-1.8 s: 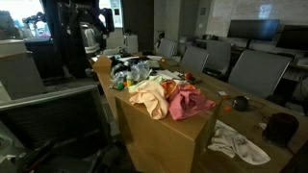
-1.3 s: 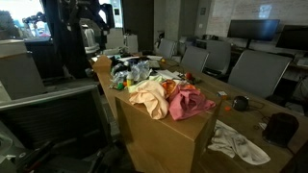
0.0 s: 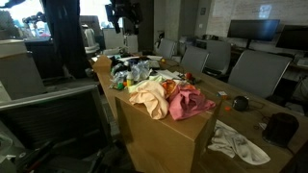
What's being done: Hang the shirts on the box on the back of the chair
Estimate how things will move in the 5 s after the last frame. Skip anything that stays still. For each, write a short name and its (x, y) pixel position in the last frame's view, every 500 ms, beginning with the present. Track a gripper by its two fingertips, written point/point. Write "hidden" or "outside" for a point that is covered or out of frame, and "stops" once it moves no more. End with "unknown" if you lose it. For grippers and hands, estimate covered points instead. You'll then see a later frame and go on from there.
gripper: (137, 34)/(120, 33) (149, 50)/(134, 47) (150, 64)/(138, 58) (148, 77)/(137, 70) (149, 86)/(139, 79) (152, 91)/(142, 85) (154, 95)/(144, 89) (154, 96)/(145, 90) (152, 100)/(146, 95) (149, 100)/(148, 99) (150, 91)/(149, 90)

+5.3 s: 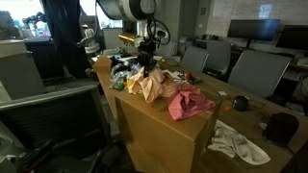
peach shirt: (151, 85) (132, 75) (102, 71) (67, 66) (50, 72) (41, 77) (40, 81) (44, 83) (48, 85) (51, 86) (53, 88)
gripper: (146, 78)/(145, 77) (126, 60)/(124, 59) (95, 45)/(92, 45) (63, 39)/(60, 39) (45, 39)/(41, 39) (37, 44)/(32, 44) (32, 44)/(27, 45) (39, 49)/(35, 49) (41, 51)/(37, 52) (45, 54)/(42, 54) (52, 57)/(49, 58)

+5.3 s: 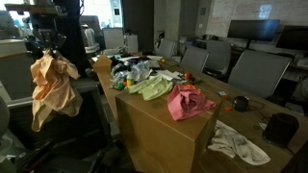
peach shirt: (55, 89) (57, 96) (57, 101) stops
gripper: (55, 59)/(52, 59) (58, 61)/(49, 61) (64, 58)/(42, 59) (75, 51)/(54, 52) (112, 38)/(95, 38) (141, 40)/(127, 38) (161, 55)/(151, 50) (169, 76)/(162, 70) (168, 88)/(163, 81) (170, 97)/(166, 90) (173, 93)/(171, 85)

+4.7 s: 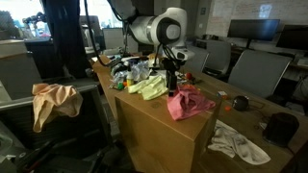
pink shirt: (188, 102) (188, 102) (188, 103) (189, 103) (190, 103) (190, 103) (192, 104) (193, 104) (193, 102) (187, 98) (175, 94)
gripper: (171, 96)/(169, 89) (174, 91)/(171, 83) (176, 97)/(174, 90) (180, 101)/(179, 94) (183, 101)/(182, 94) (175, 105)/(175, 97) (177, 108)/(177, 99) (178, 106)/(178, 100) (178, 101)/(178, 100) (173, 89)/(172, 89) (161, 74)/(161, 74)

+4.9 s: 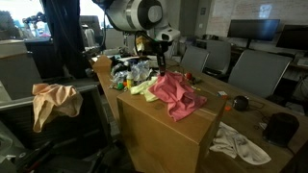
pink shirt: (177, 95) (160, 86) (139, 74) (121, 61) (108, 53) (88, 58) (66, 66) (55, 76) (44, 87) (43, 91) (45, 92)
gripper: (163, 76)/(163, 76) (149, 61)/(149, 60) (132, 41)/(131, 41) (115, 20)/(115, 20) (99, 8)/(98, 8) (78, 6)/(77, 6) (47, 14)/(46, 14) (26, 23)/(25, 23) (17, 34)/(15, 33) (22, 40)/(20, 40) (26, 41)/(24, 41)

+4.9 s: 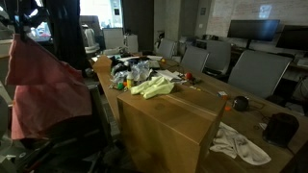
pink shirt: (45, 92) (47, 91) (48, 91) (49, 93) (51, 95) (54, 99) (55, 102) stops
gripper: (25, 41)/(24, 41) (26, 41)/(24, 42) (28, 42)/(27, 42) (32, 43)/(31, 43) (35, 51)/(34, 51) (45, 62)/(44, 62) (55, 68)/(54, 68) (60, 68)/(59, 69) (67, 63)/(56, 68) (78, 51)/(62, 58) (104, 34)/(91, 39)

